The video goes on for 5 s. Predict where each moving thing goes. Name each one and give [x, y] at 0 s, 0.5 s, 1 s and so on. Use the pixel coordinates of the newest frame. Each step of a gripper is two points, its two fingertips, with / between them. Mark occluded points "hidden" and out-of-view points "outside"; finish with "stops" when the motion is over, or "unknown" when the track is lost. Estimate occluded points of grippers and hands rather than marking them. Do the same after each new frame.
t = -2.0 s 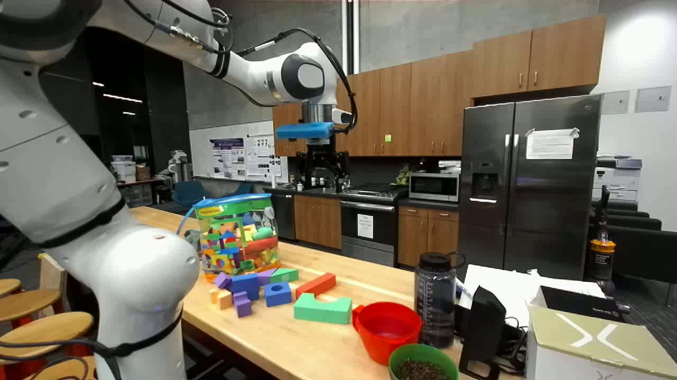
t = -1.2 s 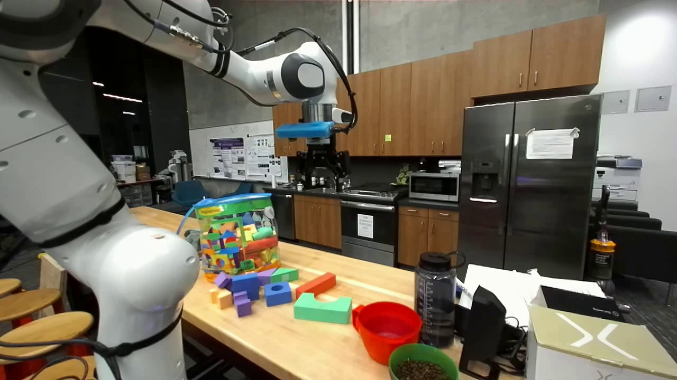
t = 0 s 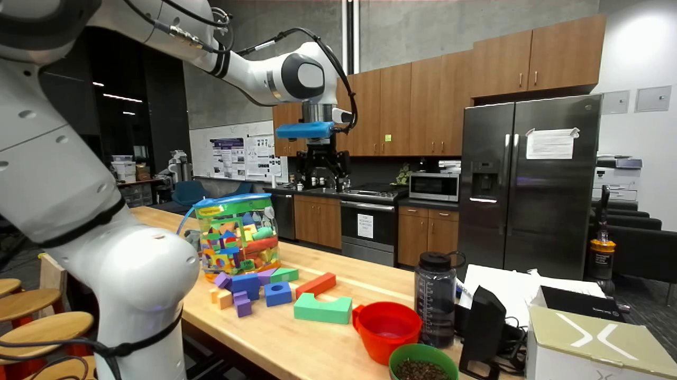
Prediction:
gripper: [339, 193]/[311, 191] [339, 193]/[311, 191] [339, 193]/[311, 190] [342, 150]/[315, 152] [310, 146]/[285, 144] [270, 172]/[246, 167] [268, 181]/[245, 176] [273, 177]/[250, 175] [265, 169]/[242, 168] [244, 183]/[223, 180] [241, 205]/[220, 200]

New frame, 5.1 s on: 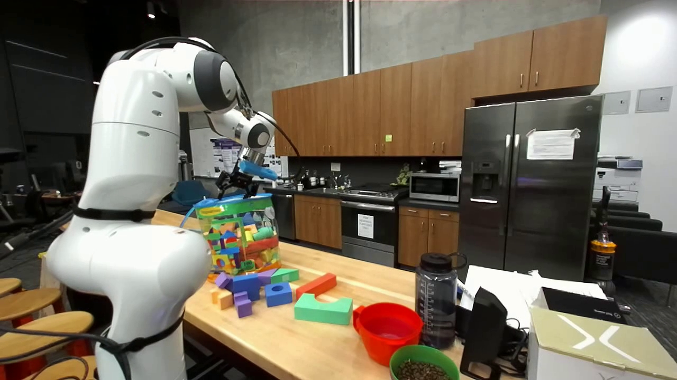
gripper: [241, 205]/[220, 200] [246, 205]/[225, 202] [244, 201]/[224, 199] [228, 206]/[208, 204] [226, 206]/[207, 204] [237, 207]/[217, 208] [244, 207]/[225, 209] [243, 208]/[224, 209] [243, 210]/[224, 212] [240, 213]/[221, 215] [235, 216]/[216, 219]

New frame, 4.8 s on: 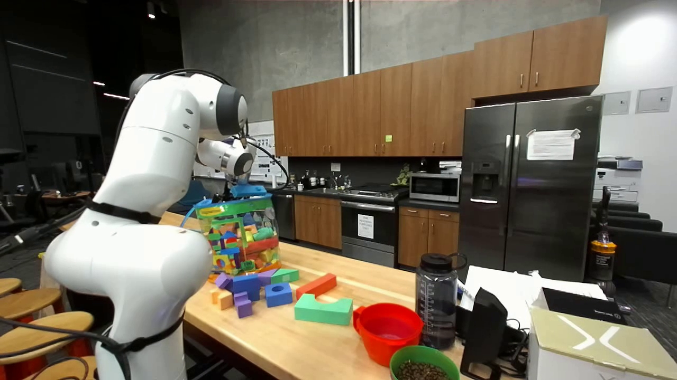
gripper: [237, 215]/[218, 217] [234, 218]/[215, 220] [240, 216]/[222, 222] [244, 215]/[228, 223] [243, 222]/[226, 229] [239, 220]/[221, 226] [238, 219]/[220, 225] [239, 220]/[220, 226] [238, 221]/[221, 227] [236, 222]/[225, 226] [236, 221]/[227, 225]

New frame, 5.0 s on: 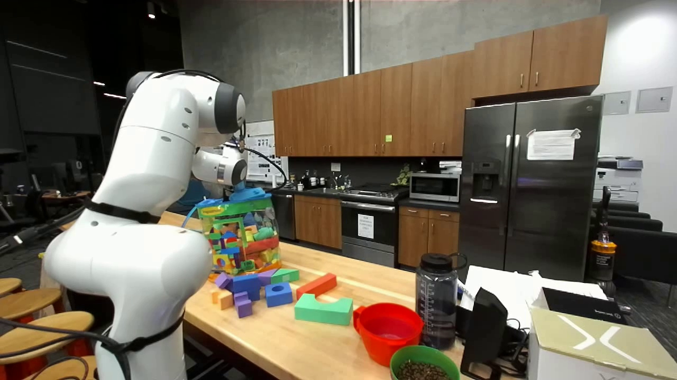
orange foam block: [231, 226] [238, 216] [246, 206] [253, 197] [264, 191] [259, 211] [256, 223] stops
gripper: [236, 221]/[227, 225] [245, 211]/[236, 214] [252, 198]/[242, 201] [258, 190]/[249, 193] [269, 182]/[260, 185] [276, 173]/[267, 177] [279, 159]/[270, 163] [279, 162]/[265, 166] [279, 164]/[260, 169] [272, 170]/[254, 174] [263, 179]/[244, 182]

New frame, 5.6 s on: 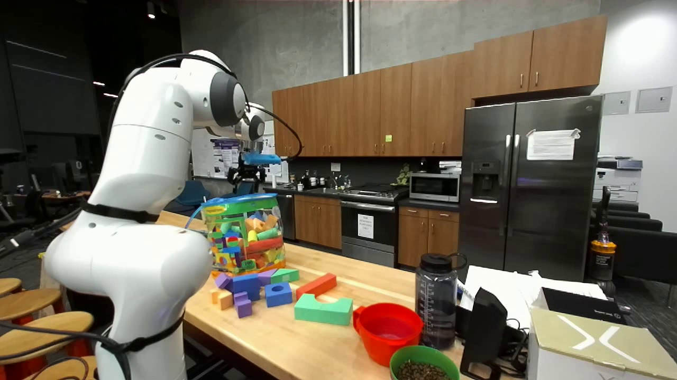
gripper: [255, 192]/[236, 194] [244, 201]/[224, 202] [239, 206]/[219, 207] [243, 208]/[224, 211] [254, 212]/[238, 218] [262, 205]/[250, 215] [262, 207]/[250, 217] [262, 207]/[250, 217] [267, 216]/[255, 226] [267, 222]/[257, 232] [267, 223]/[263, 228]

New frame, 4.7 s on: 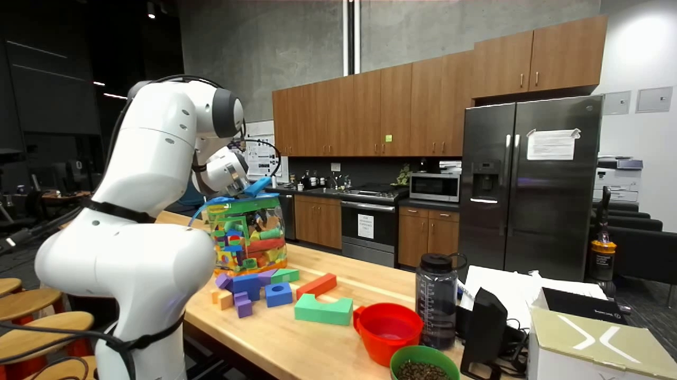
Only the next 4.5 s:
gripper: [267, 223]/[260, 230] [267, 223]/[264, 227] [269, 221]/[267, 223] [276, 207]/[275, 208] [281, 197]/[281, 197] [279, 200]/[278, 202] [279, 199]/[276, 203] [275, 202]/[268, 211] [271, 212]/[261, 222] [281, 212]/[271, 223]

